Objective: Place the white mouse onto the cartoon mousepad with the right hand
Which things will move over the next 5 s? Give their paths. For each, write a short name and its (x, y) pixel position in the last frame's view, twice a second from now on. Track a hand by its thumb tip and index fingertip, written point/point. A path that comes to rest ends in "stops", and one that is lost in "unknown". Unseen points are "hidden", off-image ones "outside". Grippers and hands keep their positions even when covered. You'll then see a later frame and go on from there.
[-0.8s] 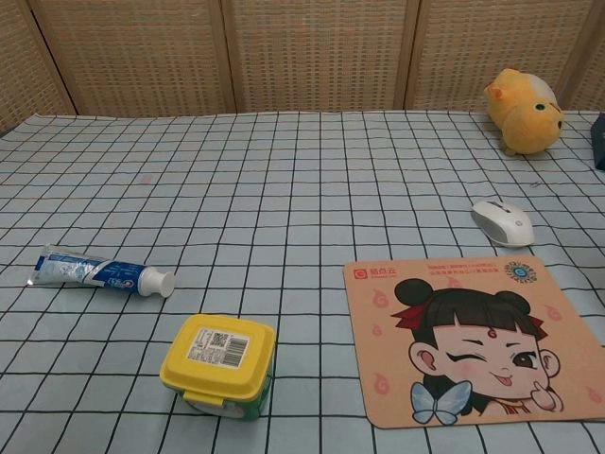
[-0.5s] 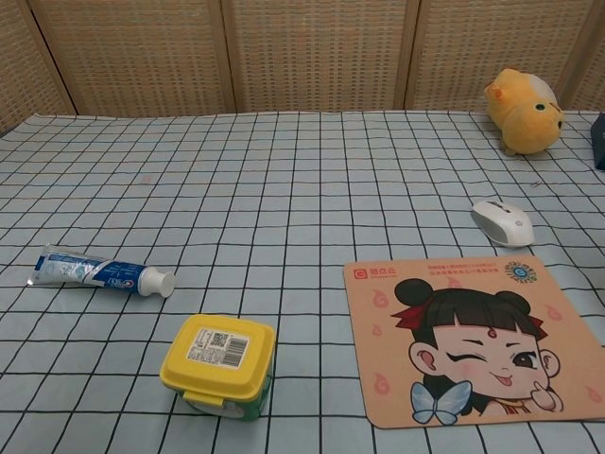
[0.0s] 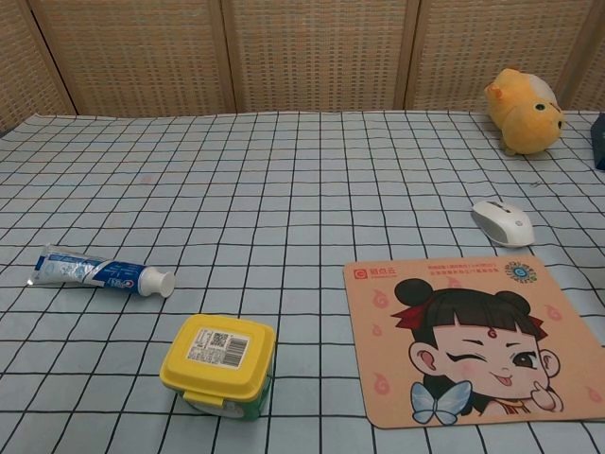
white computer mouse: (503, 224) (503, 224) (503, 224) (503, 224) (503, 224) (506, 224) (516, 223) (537, 226) (552, 230) stops
right robot hand: outside (493, 200)/(487, 102) (472, 191)/(473, 115) (461, 201)/(466, 138) (466, 215)/(469, 152) (473, 217)/(475, 156) (486, 213)/(491, 152) (508, 208)/(518, 148) (524, 207)/(533, 145) (491, 199)/(493, 121) (572, 211)/(542, 129)

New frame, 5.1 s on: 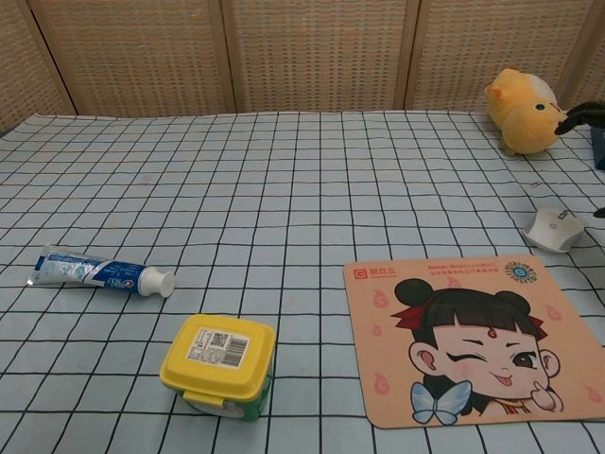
white computer mouse: (554, 230) (554, 230) (554, 230) (554, 230) (554, 230) (558, 238) (538, 229) (509, 230) (472, 269) (469, 301) (465, 320)
right robot hand: (595, 215)/(557, 132) (585, 235)/(539, 177) (582, 242)/(536, 194) (576, 247)/(530, 200) (578, 252)/(533, 208) (578, 255)/(536, 218) (556, 245)/(524, 206) (530, 247)/(491, 207) (500, 284)/(447, 244) (499, 313)/(441, 278) (495, 328)/(434, 298)

